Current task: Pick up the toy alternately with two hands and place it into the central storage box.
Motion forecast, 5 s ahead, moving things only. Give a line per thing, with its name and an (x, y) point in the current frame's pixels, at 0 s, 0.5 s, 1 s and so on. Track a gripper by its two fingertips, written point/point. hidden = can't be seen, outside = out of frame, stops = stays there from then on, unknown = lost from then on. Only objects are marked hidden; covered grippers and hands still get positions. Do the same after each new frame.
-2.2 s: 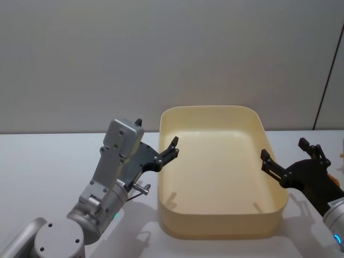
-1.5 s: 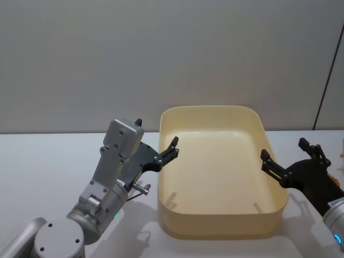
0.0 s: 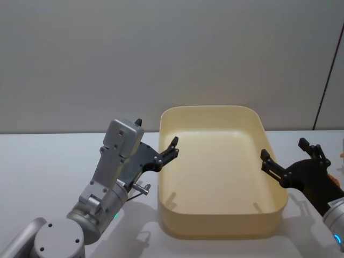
orange toy tiger: (326, 178) (326, 178) (326, 178) (326, 178) (326, 178) (326, 178) (325, 178) (324, 175) (324, 162) (303, 134) (268, 149)
robot's right gripper: (263, 153)/(299, 141) (263, 153)/(299, 141) (270, 153)/(306, 142) (307, 159)/outside (323, 176)/outside (319, 185)/outside (314, 188)/(340, 181) (319, 187)/(330, 184) (319, 172)/(329, 169) (304, 140)/(314, 137) (261, 129)/(270, 125)

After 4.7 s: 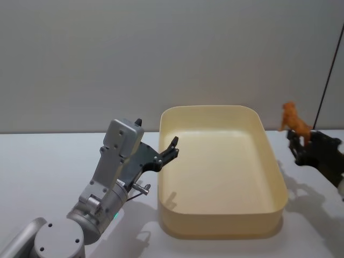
orange toy tiger: (295, 123) (250, 166) (240, 175) stops
yellow toy animal: hidden hidden hidden hidden hidden (343, 158) (343, 158) (343, 158) (334, 148) (322, 135) (297, 121)
robot's right gripper: (289, 133)/(299, 130) (244, 129)/(259, 123) (238, 128)/(265, 117) (279, 123)/(310, 114) (332, 139)/outside outside outside outside outside (332, 153)/(343, 150) (289, 130)/(300, 127)

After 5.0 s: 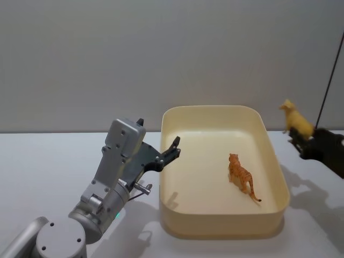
yellow toy animal: (297, 121) (255, 170) (263, 203) stops
black toy animal: hidden hidden hidden hidden (111, 186) (110, 186) (107, 185) (105, 184) (106, 173) (117, 142) (143, 122)
robot's left gripper: (138, 127)/(172, 144) (138, 127)/(172, 144) (129, 131)/(164, 147) (99, 153)/(135, 165) (101, 176)/(134, 187) (94, 186)/(125, 195) (87, 189)/(116, 197) (91, 191)/(107, 195) (97, 185)/(106, 187) (107, 149)/(116, 152) (133, 129)/(142, 133)
robot's right gripper: (289, 130)/(300, 127) (255, 131)/(272, 124) (240, 134)/(270, 122) (238, 135)/(267, 122) stops

